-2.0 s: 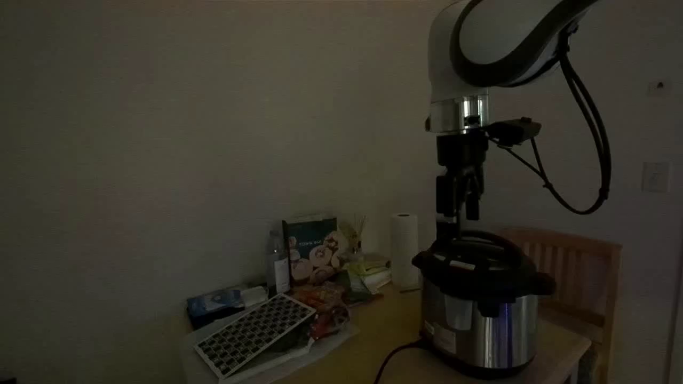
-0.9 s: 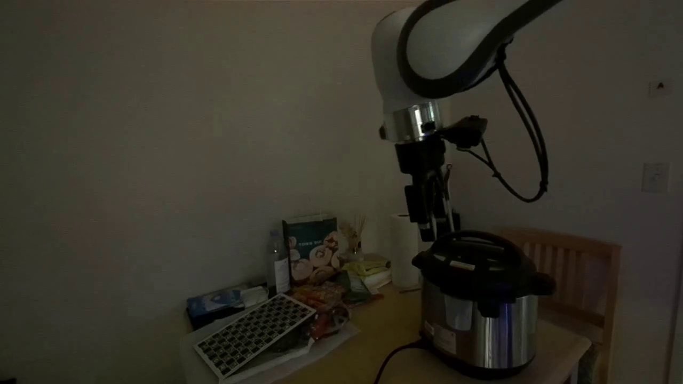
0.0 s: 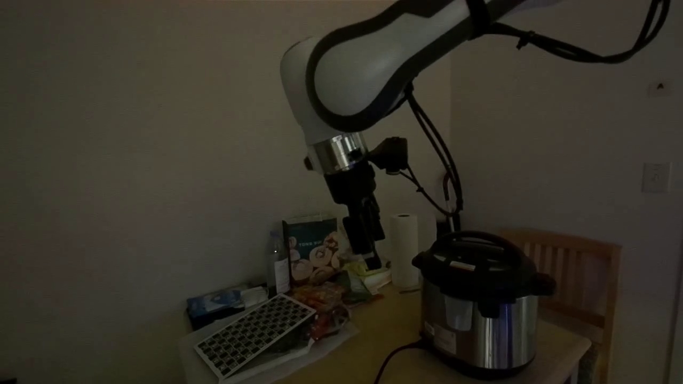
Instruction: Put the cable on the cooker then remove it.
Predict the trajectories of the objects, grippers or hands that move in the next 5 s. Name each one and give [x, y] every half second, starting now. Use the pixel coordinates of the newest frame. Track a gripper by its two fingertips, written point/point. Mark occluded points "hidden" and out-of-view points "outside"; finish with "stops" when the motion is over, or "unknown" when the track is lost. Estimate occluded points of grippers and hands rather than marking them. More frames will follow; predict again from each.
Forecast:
gripper: [381, 239]/[376, 266] [327, 291]/[328, 328] [323, 297]/[324, 335] [290, 302]/[294, 340] [261, 327]/[269, 365] [248, 354]/outside outside outside outside outside outside

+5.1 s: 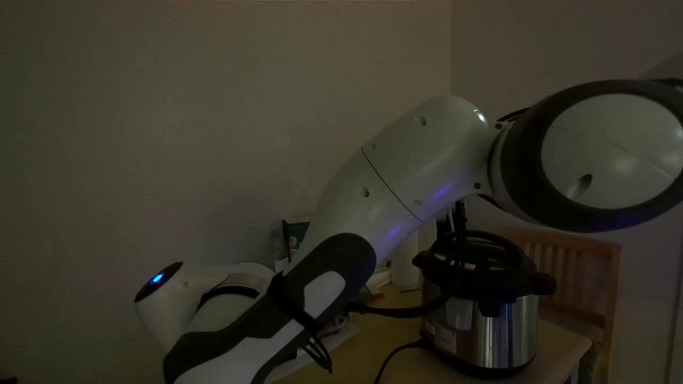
black power cable: [387, 358] [385, 360] [369, 367] [352, 373] [354, 354] [395, 369] [399, 361] [427, 341] [461, 326] [463, 316] [464, 305]
gripper: outside outside outside outside [328, 350]/[328, 356] [389, 374]/[389, 381] [397, 360]/[396, 367] [479, 318]/[477, 324] [516, 309]/[514, 314] [509, 230]/[506, 234] [522, 219]/[519, 223]

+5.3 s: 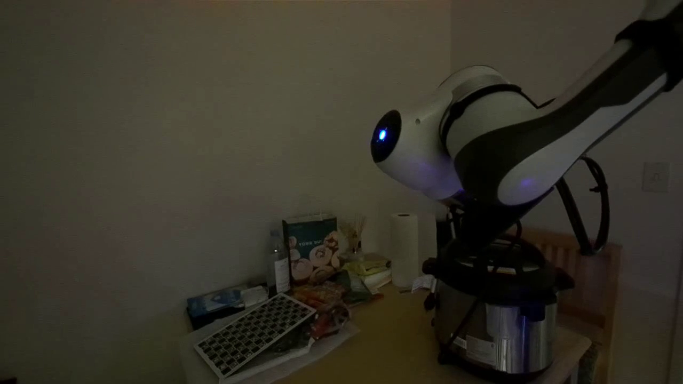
black power cable: [464, 300] [465, 287] [469, 276] [483, 264] [488, 259] [511, 252] [531, 252] [512, 261] [508, 262] [513, 263] [508, 268]
gripper: [516, 213]/[512, 216] [496, 202]/[493, 204] [506, 201]/[502, 203] [528, 203]/[525, 203] [535, 210]/[532, 211] [543, 209]/[540, 209] [550, 218]/[548, 218] [524, 225]/[522, 225] [525, 221]/[522, 220] [530, 222]/[527, 222] [526, 232]/[514, 232]

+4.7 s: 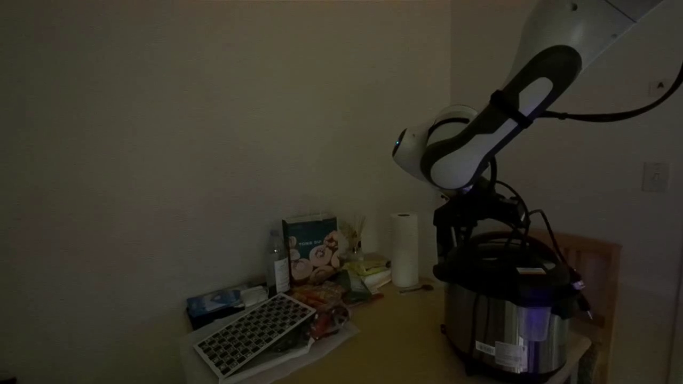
black power cable: [515, 265] [502, 270] [501, 270] [499, 272] [501, 283] [501, 283] [499, 280] [493, 274] [489, 268] [497, 270] [502, 274]
gripper: [528, 225]/[524, 225] [528, 233]/[507, 233] [530, 233]/[503, 232] [532, 236]/[498, 235] [544, 252]/[510, 253] [544, 253]/[519, 254] [534, 254]/[523, 254] [503, 237]/[503, 237] [499, 231]/[489, 230] [536, 240]/[511, 237] [546, 258]/[522, 254]

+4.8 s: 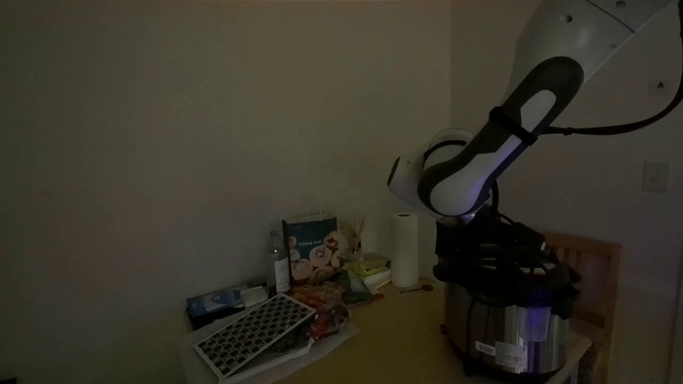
black power cable: [503, 273] [502, 275] [497, 277] [485, 269] [467, 262] [449, 262] [421, 273] [391, 302] [373, 325] [363, 344] [369, 361]
gripper: [550, 253]/[520, 248] [539, 258]/[523, 255] [523, 257]/[520, 257] [512, 254]/[509, 253] [470, 231]/[468, 229] [468, 230]/[465, 228] [401, 248]/[398, 247] [389, 254]/[386, 252] [343, 301]/[340, 300] [342, 304]/[338, 304] [340, 318]/[327, 317]

